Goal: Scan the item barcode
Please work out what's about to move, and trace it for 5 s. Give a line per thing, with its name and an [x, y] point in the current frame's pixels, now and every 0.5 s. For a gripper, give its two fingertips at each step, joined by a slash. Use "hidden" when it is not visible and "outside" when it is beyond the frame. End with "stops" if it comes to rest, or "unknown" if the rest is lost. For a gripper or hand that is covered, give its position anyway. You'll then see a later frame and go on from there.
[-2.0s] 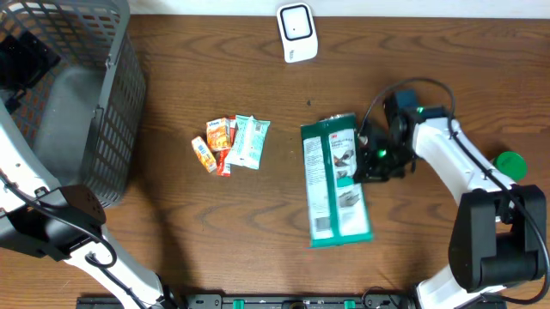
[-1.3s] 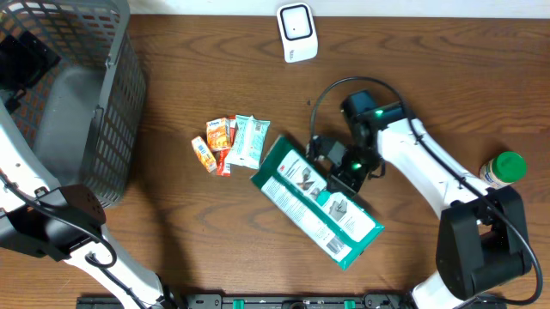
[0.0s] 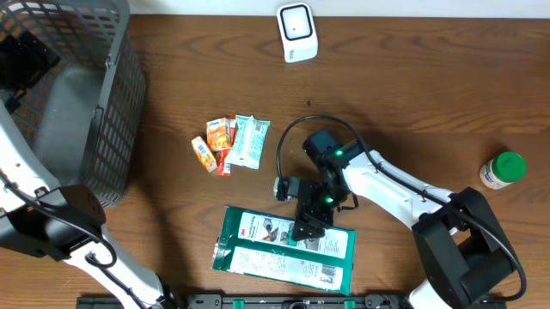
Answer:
green and white 3M package: [284, 251] [284, 251] [285, 258] [285, 264] [283, 263] [282, 240] [286, 181] [302, 144] [333, 110] [325, 80] [309, 53]
robot's right gripper: [293, 238]/[297, 216] [298, 231]/[308, 198] [297, 252]/[303, 227] [293, 283]/[291, 262] [290, 280]/[290, 280] [281, 247]/[281, 247] [280, 186]/[280, 186] [285, 165]/[285, 165] [325, 125]/[325, 125] [325, 91]/[325, 91] [303, 82]/[303, 82]

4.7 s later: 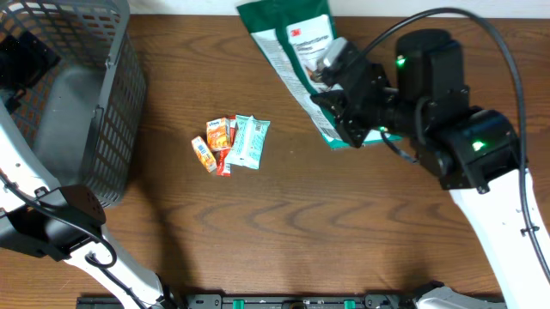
green and white 3M package: [318, 69] [304, 43] [287, 22] [262, 17] [267, 21] hidden hidden [428, 92] [449, 128] [435, 133] [431, 135]
robot's right gripper: [314, 95]/[314, 95] [304, 60]/[304, 60] [271, 15]/[271, 15] [259, 12]/[259, 12] [273, 23]/[273, 23] [277, 19]/[277, 19] [354, 14]/[354, 14] [433, 108]/[433, 108] [426, 121]/[461, 129] [433, 120]/[473, 129] [393, 125]/[408, 127]

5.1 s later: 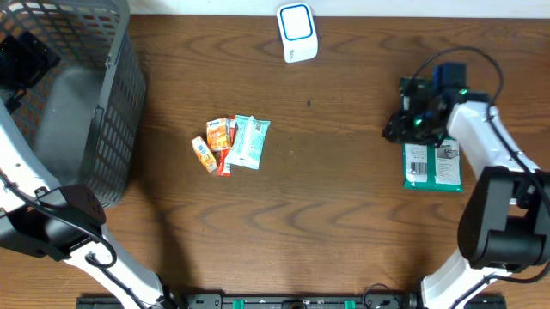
pale teal wipes packet: [247, 142] [247, 142] [247, 142] [247, 142] [247, 142] [247, 142] [247, 142] [247, 142] [258, 153] [263, 158] [262, 160]
robot's right gripper: [385, 134]/[399, 136] [397, 142]/[418, 144] [397, 123]/[419, 125] [411, 131]/[436, 135] [340, 110]/[357, 114] [255, 153]/[272, 147] [236, 97]/[256, 91] [242, 125]/[252, 121] [267, 153]/[274, 150] [265, 135]/[271, 132] [246, 170]/[250, 168]

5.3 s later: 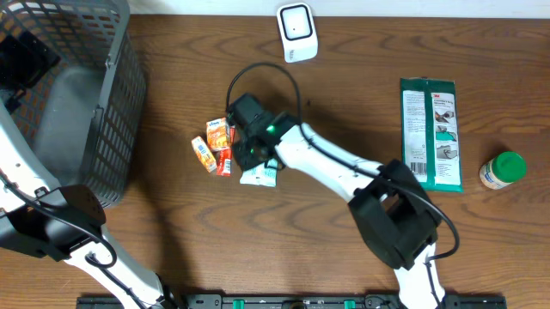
pale teal wipes packet: [261, 160] [262, 162] [270, 174] [276, 193] [266, 206] [266, 206] [266, 206] [266, 206] [266, 206] [274, 202] [278, 199]
robot's right gripper: [243, 154]/[249, 151] [246, 128]/[250, 126] [275, 150]/[278, 149] [294, 184]/[295, 184] [289, 176]/[292, 176] [254, 166]/[254, 166] [234, 196]/[234, 196] [233, 211]/[234, 211] [238, 222]/[238, 222] [251, 198]/[252, 197] [240, 184]/[250, 177]

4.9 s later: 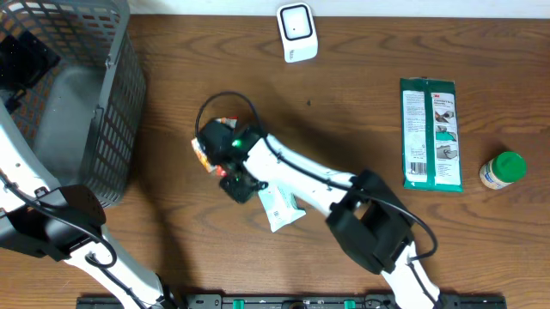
pale teal wipes packet: [278, 199] [278, 199] [278, 199] [276, 202] [272, 208] [270, 209] [271, 203] [283, 180] [278, 172] [285, 163] [298, 154]
robot's right gripper: [244, 191]/[246, 190] [265, 156]/[300, 145] [274, 188]/[294, 181] [264, 196]/[275, 193] [265, 195]/[283, 191] [270, 200]/[290, 198] [272, 207]/[272, 207] [286, 174]/[286, 174] [282, 167]/[282, 167] [284, 167]/[284, 167] [305, 151]/[305, 151]

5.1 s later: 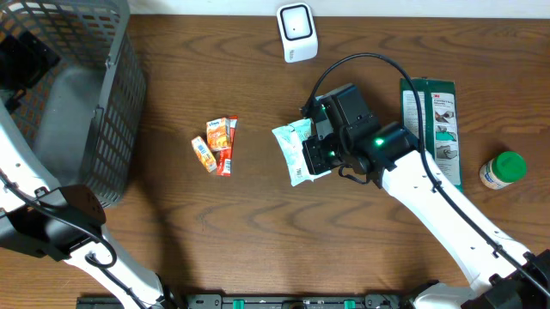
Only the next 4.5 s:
pale teal wipes packet: [301, 152] [306, 105] [314, 41] hidden hidden [295, 15] [298, 17] [290, 14] [285, 16] [281, 7]
robot's right gripper: [306, 151]/[306, 151] [313, 130]/[313, 130] [331, 38]/[331, 38] [301, 10]/[301, 10] [290, 7]/[290, 7] [294, 8]/[294, 8] [301, 13]/[301, 13] [287, 7]/[287, 7] [285, 19]/[285, 19] [281, 0]/[281, 0]

